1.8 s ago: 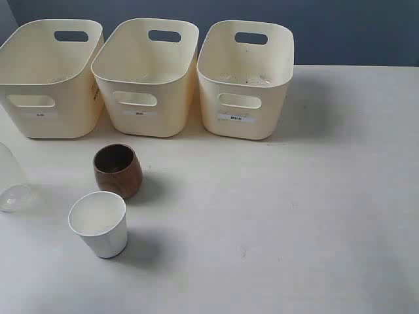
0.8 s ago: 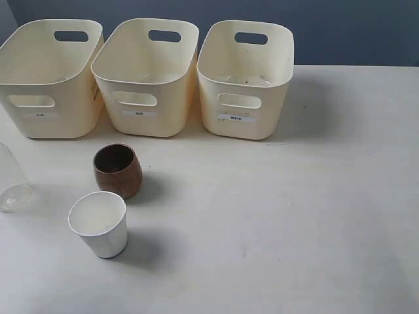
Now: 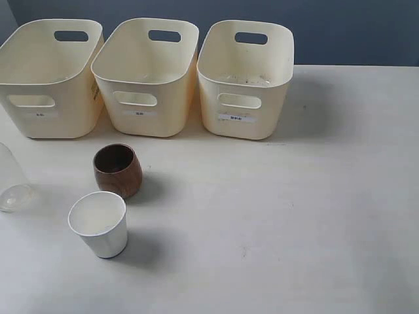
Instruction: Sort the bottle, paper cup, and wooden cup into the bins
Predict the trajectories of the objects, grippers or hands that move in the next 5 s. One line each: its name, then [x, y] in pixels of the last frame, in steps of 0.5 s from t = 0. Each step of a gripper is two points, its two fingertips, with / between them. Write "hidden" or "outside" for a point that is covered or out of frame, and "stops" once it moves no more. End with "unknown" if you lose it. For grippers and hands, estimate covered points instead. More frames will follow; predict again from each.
white paper cup: [99, 224] [99, 224] [99, 224] [99, 224] [99, 224] [99, 224] [99, 224] [97, 227] [85, 199] [73, 149] hidden
robot's right gripper: outside outside outside [115, 121]/[115, 121] [105, 197]/[106, 193] [92, 224]/[104, 184] [73, 267]/[81, 224] [75, 262]/[82, 228] [83, 247]/[83, 245] [64, 69]/[65, 67] outside

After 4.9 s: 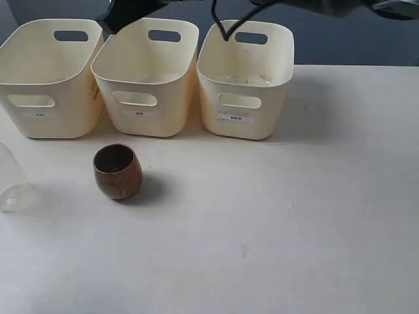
white paper cup: hidden hidden [154, 82] [154, 93] stops
brown wooden cup: [118, 171] [118, 171] [118, 171] [118, 171] [118, 171] [118, 171] [118, 171] [118, 171] [118, 169] [105, 137] [69, 60]
robot's right gripper: outside [138, 55]/[139, 55] [146, 71]/[147, 70] [146, 80]/[155, 72] [142, 59]/[152, 50] [99, 88]/[106, 72] [87, 162]/[94, 138] [101, 179]/[109, 156] [105, 173]/[107, 170] [102, 165]/[103, 162] [36, 56]/[37, 52]

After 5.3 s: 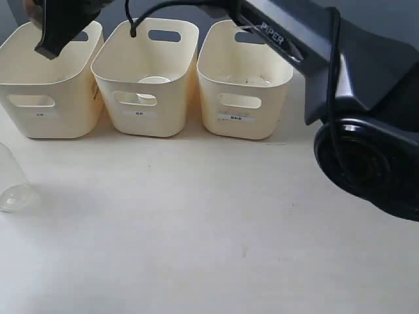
brown wooden cup: [46, 10] [50, 38] [55, 56] [57, 60] [56, 64] [62, 64] stops
robot's right gripper: [46, 19]/[48, 16] [48, 48]/[49, 45] [56, 66]/[57, 63] [58, 69]/[63, 58] [53, 41]/[56, 35] [62, 50]/[62, 50] [85, 83]/[85, 83] [76, 121]/[76, 121] [31, 131]/[33, 128] outside outside

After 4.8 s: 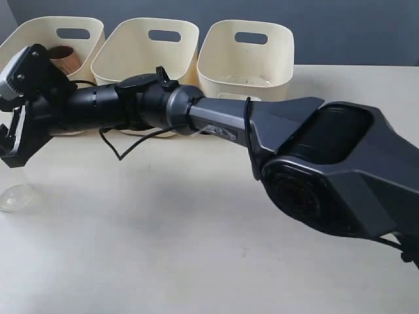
clear plastic bottle with white cap: [8, 174] [8, 174] [8, 174] [8, 173] [5, 163] [12, 113] [77, 48] [198, 22] [265, 16] [249, 41] [237, 66]
robot's right gripper: outside outside outside outside outside outside outside outside outside [227, 15]/[241, 2] [225, 39]/[237, 28]

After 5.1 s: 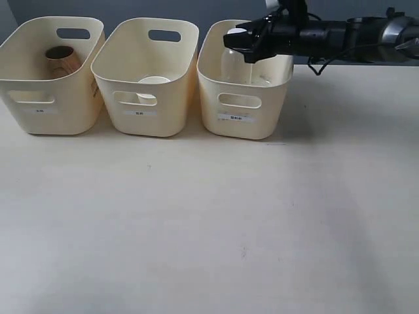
clear plastic bottle with white cap: [236, 71] [234, 76] [232, 83] [231, 87] stops
robot's right gripper: [225, 45]/[236, 34] [222, 52]/[232, 40] [219, 56]/[229, 44] [217, 58]/[228, 43] outside outside outside outside outside outside outside

